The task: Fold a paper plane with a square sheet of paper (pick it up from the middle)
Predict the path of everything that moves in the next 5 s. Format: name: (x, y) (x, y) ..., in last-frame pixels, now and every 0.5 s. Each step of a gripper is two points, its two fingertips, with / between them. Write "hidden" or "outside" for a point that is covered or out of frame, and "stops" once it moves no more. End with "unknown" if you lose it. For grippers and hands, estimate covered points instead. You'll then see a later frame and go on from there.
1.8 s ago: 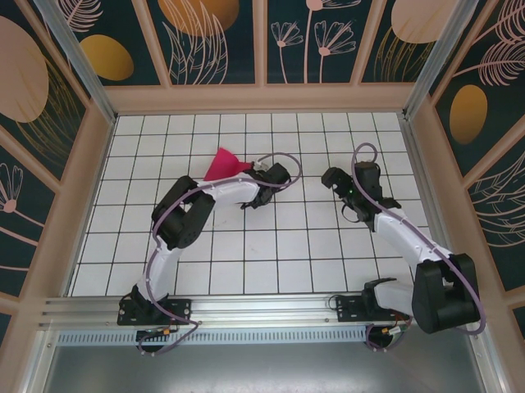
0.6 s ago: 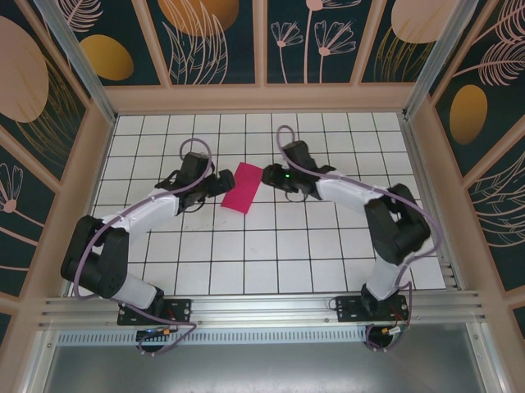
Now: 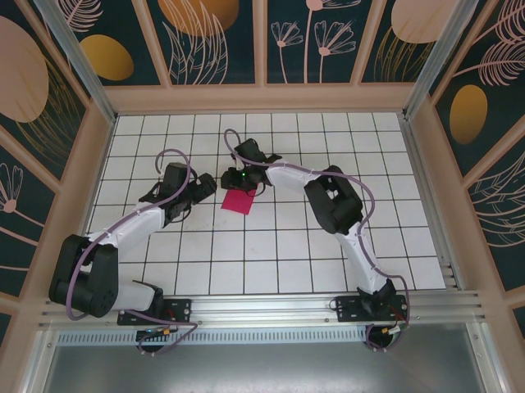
red sheet of paper: (242, 189) (252, 197) (260, 203) stops
robot's left gripper: (187, 198)/(209, 184) (192, 194)/(213, 181) (228, 192)/(238, 187) (250, 201)/(255, 198) (249, 206)/(252, 205) (248, 207)/(251, 205) (248, 206)/(251, 205) (248, 206)/(252, 204) (252, 193)/(256, 191) (251, 203)/(254, 201) (252, 200)/(255, 199)
robot's right gripper: (224, 186)/(232, 187) (238, 207)/(247, 204) (269, 196)/(284, 200) (276, 203)/(290, 209) (274, 212)/(285, 217) (271, 214)/(281, 219) (267, 218)/(277, 223) (273, 217)/(275, 219) (279, 220)/(279, 220) (275, 215)/(275, 216) (265, 205)/(266, 205)

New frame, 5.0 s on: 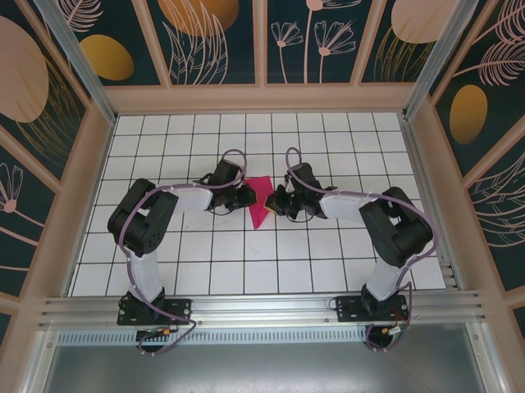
robot's left gripper: (252, 200)/(255, 200) (249, 191)/(252, 190) (250, 194)/(251, 194) (250, 194)/(251, 194) (250, 194)/(251, 194) (250, 194)/(251, 194) (250, 194)/(251, 194) (250, 194)/(251, 194) (246, 193)/(250, 193) (231, 188)/(236, 186) (247, 196)/(248, 196)
robot's right gripper: (266, 206)/(266, 206) (263, 205)/(263, 205) (262, 203)/(262, 203) (260, 203)/(260, 203) (256, 203)/(257, 203) (256, 204)/(256, 204) (256, 205)/(257, 205) (256, 205)/(256, 205) (255, 205)/(256, 205) (251, 201)/(256, 205) (256, 205)/(256, 205)

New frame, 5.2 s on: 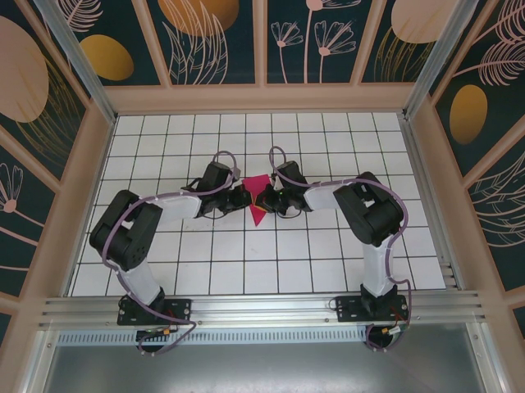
robot's right gripper: (256, 205)/(256, 205) (256, 205)/(257, 205) (259, 204)/(259, 204) (260, 219)/(261, 219) (256, 219)/(257, 219) (257, 222)/(257, 222) (256, 224)/(256, 224) (263, 206)/(263, 206) (266, 207)/(266, 207) (266, 197)/(266, 197) (272, 200)/(272, 200)

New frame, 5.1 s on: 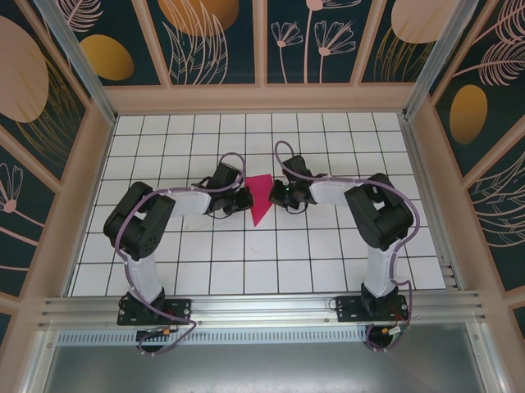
robot's left gripper: (250, 203)/(251, 203) (250, 203)/(250, 203) (250, 203)/(250, 203) (250, 203)/(250, 203) (252, 194)/(253, 194) (260, 209)/(261, 209) (255, 217)/(256, 217) stops
robot's right gripper: (272, 200)/(272, 200) (273, 195)/(273, 195) (276, 196)/(276, 196) (264, 201)/(264, 201) (267, 208)/(267, 208) (267, 208)/(267, 208) (267, 208)/(267, 208) (265, 205)/(265, 205) (261, 210)/(261, 210) (267, 204)/(267, 204) (282, 189)/(283, 189)

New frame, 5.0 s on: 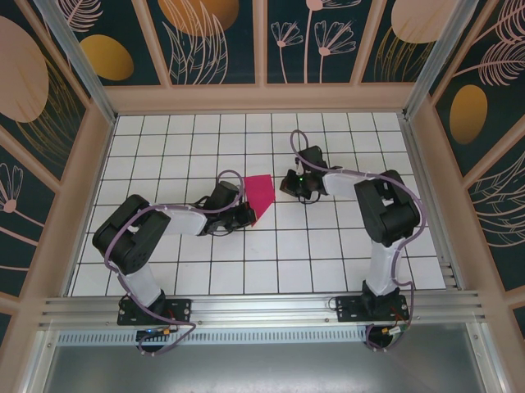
red sheet of paper: (259, 196) (259, 197) (259, 197) (260, 198) (262, 201) (265, 204) stops
robot's right gripper: (282, 189)/(282, 189) (261, 199)/(262, 199) (263, 204)/(263, 204) (263, 204)/(263, 204) (264, 204)/(264, 204) (264, 205)/(264, 205) (275, 205)/(279, 208) (280, 203)/(286, 209) (280, 204)/(287, 210) (276, 206)/(282, 210) (273, 204)/(277, 208)

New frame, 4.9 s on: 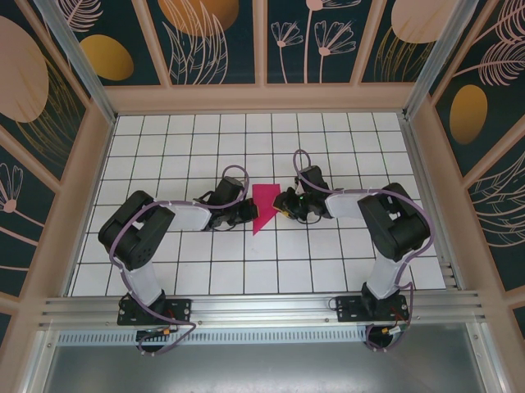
red sheet of paper: (266, 205) (265, 205) (267, 201) (275, 194) (276, 195) (275, 195) (275, 194) (276, 199) (276, 203) stops
robot's left gripper: (255, 213)/(256, 213) (255, 213)/(256, 213) (250, 202)/(256, 201) (246, 191)/(259, 195) (251, 200)/(261, 208) (260, 205)/(267, 213) (263, 204)/(266, 208) (261, 207)/(262, 208) (264, 211)/(264, 211) (262, 213)/(265, 216) (259, 209)/(265, 216)
robot's right gripper: (274, 206)/(279, 209) (272, 204)/(276, 207) (276, 200)/(277, 200) (281, 191)/(281, 191) (279, 193)/(279, 193) (279, 193)/(279, 194) (277, 195)/(277, 195) (277, 186)/(285, 197) (276, 189)/(286, 197) (278, 193)/(281, 196) (279, 195)/(279, 195)

